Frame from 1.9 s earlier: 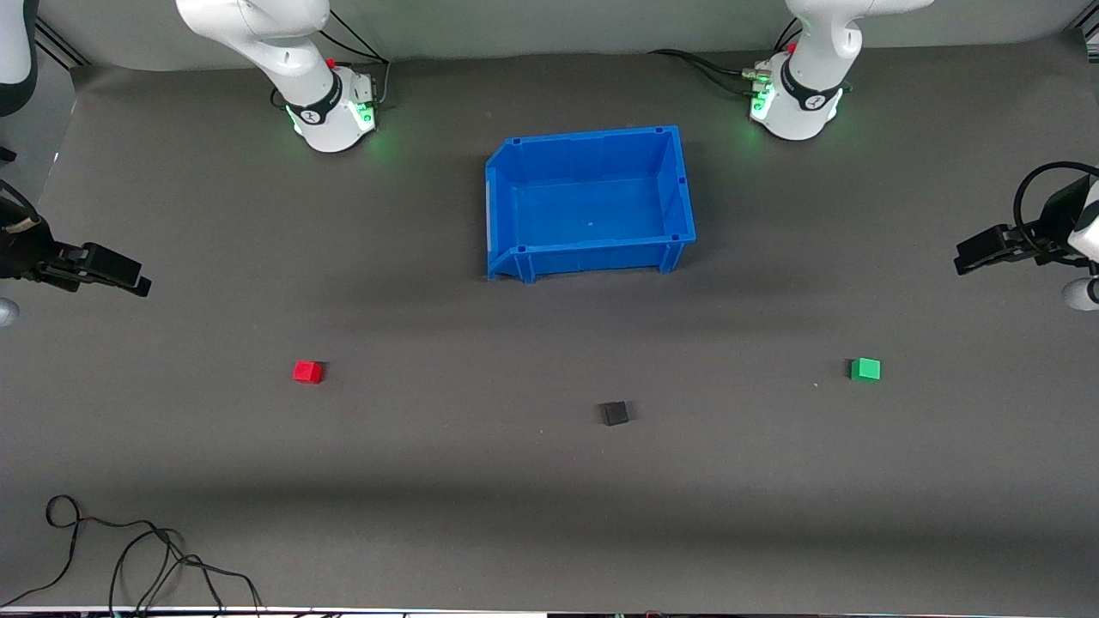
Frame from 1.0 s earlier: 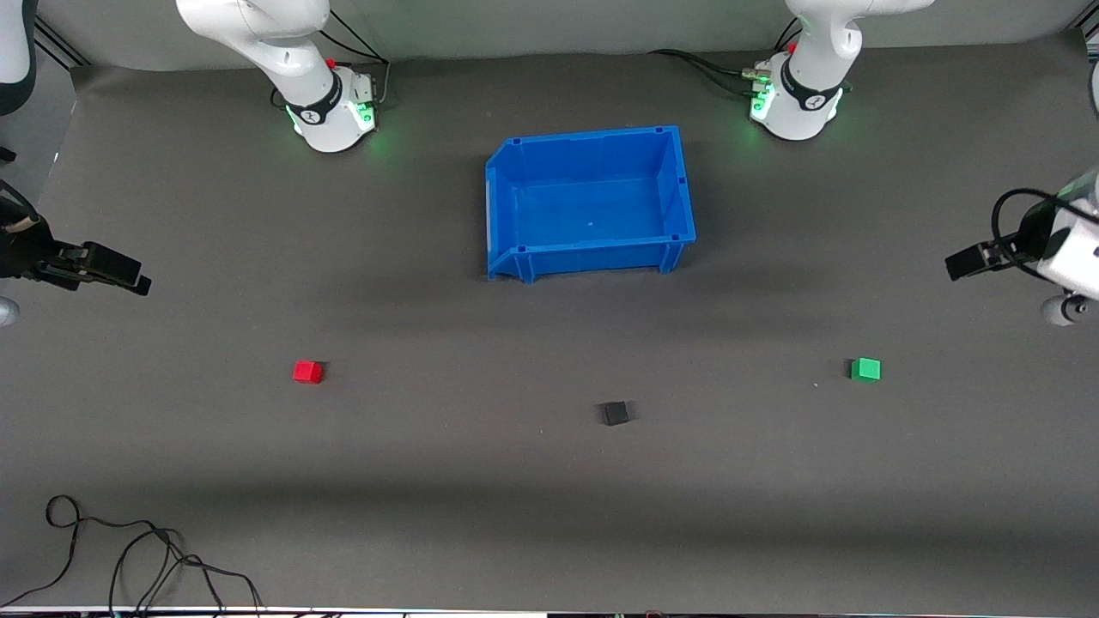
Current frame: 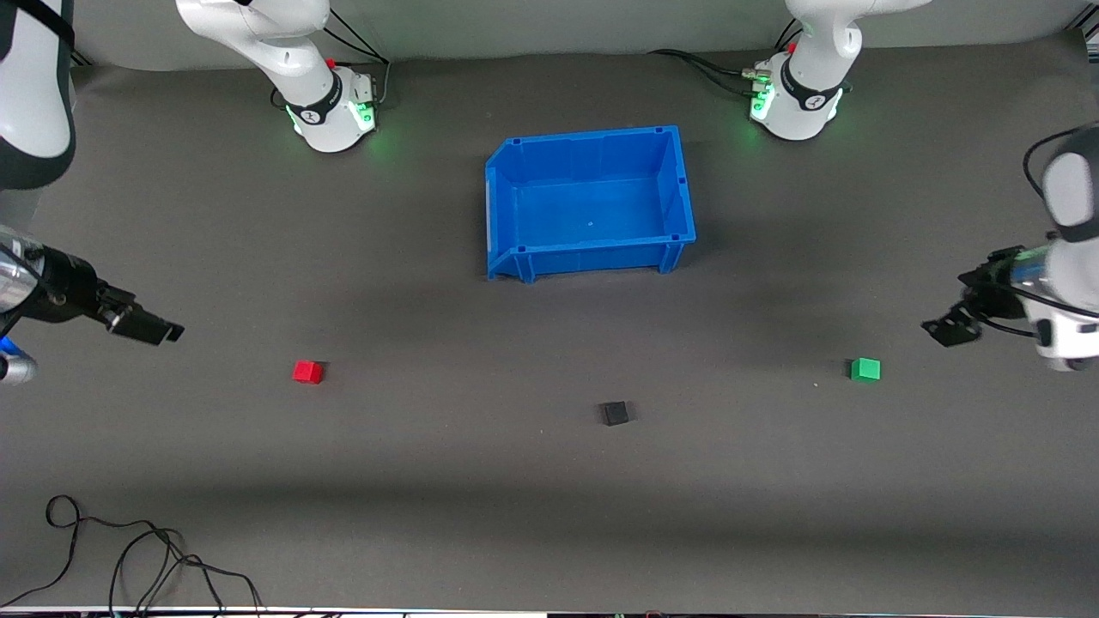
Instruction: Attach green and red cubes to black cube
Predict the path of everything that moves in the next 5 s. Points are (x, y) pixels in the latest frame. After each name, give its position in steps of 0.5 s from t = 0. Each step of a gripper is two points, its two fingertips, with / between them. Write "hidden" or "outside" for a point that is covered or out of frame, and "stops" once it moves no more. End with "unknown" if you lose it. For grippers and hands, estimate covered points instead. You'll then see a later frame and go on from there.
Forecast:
red cube: (307, 371) (307, 371) (307, 371) (307, 371) (307, 371) (307, 371) (307, 371) (307, 371) (307, 370) (312, 369) (355, 389)
green cube: (865, 369) (865, 369) (865, 369) (865, 369) (865, 369) (864, 371) (858, 379) (846, 393) (829, 407) (800, 413) (768, 410)
robot's left gripper: (929, 327)/(962, 283) (949, 365)/(955, 314) (926, 385)/(926, 337) (880, 395)/(884, 353) (873, 391)/(876, 359) (871, 385)/(873, 366) (873, 388)/(875, 369) (860, 406)/(859, 385) (838, 418)/(834, 397) (807, 424)/(803, 402) (781, 421)/(776, 400)
robot's right gripper: (133, 303)/(177, 333) (176, 326)/(192, 378) (216, 337)/(218, 393) (243, 343)/(250, 396) (273, 355)/(278, 403) (292, 356)/(294, 401) (289, 352)/(290, 396) (295, 347)/(296, 389) (304, 350)/(304, 386) (310, 360)/(310, 378) (358, 381)/(357, 400)

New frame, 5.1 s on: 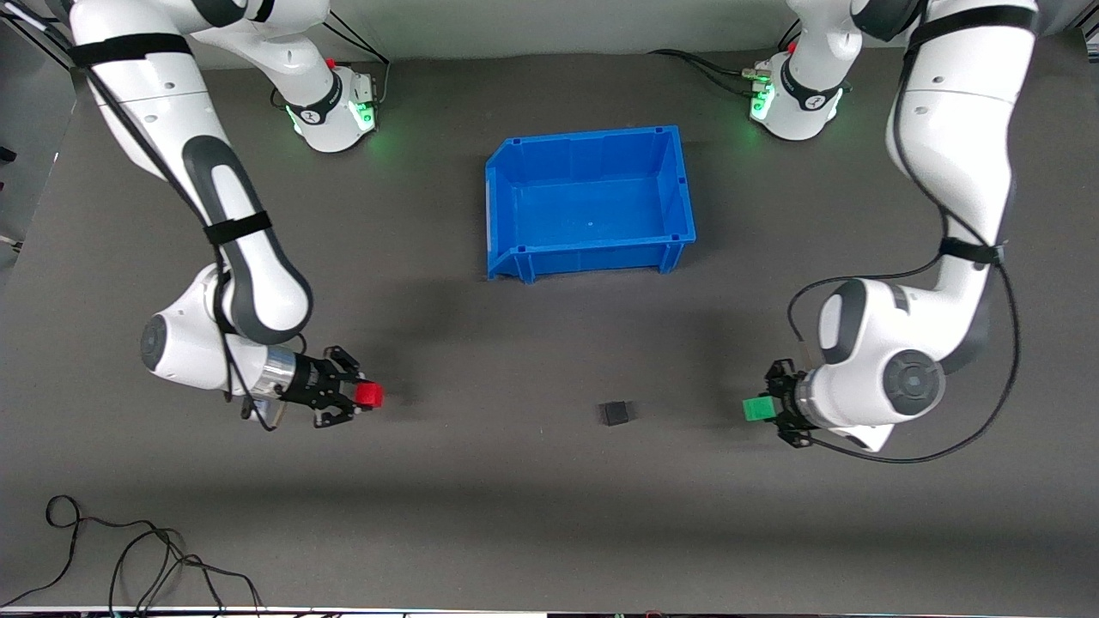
red cube: (368, 395) (444, 408) (518, 405) (538, 405) (559, 405) (571, 408) stops
green cube: (759, 409) (693, 403) (653, 410) (641, 408) (629, 405) (617, 403) stops
robot's left gripper: (769, 418)/(764, 397) (700, 414)/(696, 394) (660, 419)/(656, 400) (650, 420)/(645, 401) (636, 414)/(631, 395) (626, 413)/(622, 394) (624, 413)/(620, 394) (624, 417)/(619, 394) (631, 432)/(623, 385) (690, 425)/(696, 372) (765, 390)/(804, 351)
robot's right gripper: (370, 387)/(368, 406) (449, 402)/(447, 423) (522, 397)/(520, 418) (553, 391)/(554, 410) (571, 393)/(572, 411) (568, 406)/(569, 424) (571, 407)/(572, 425) (567, 396)/(569, 439) (519, 415)/(525, 462) (412, 384)/(428, 436) (261, 324)/(298, 366)

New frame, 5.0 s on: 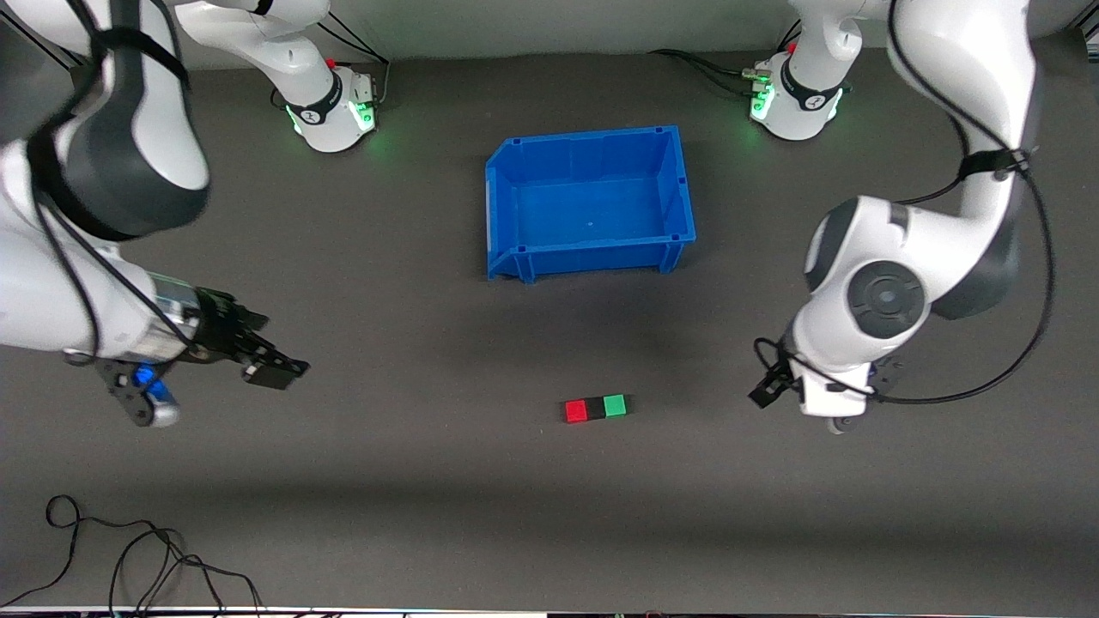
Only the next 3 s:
robot's left gripper: (760, 392)/(798, 352) (823, 350)/(882, 334) (886, 320)/(948, 317) (919, 284)/(989, 285) (957, 250)/(1032, 248) stops
robot's right gripper: (268, 327)/(304, 370) (104, 287)/(155, 314) (39, 273)/(98, 291) (51, 277)/(111, 288) (54, 263)/(115, 271) (71, 254)/(134, 258) (66, 249)/(134, 252)

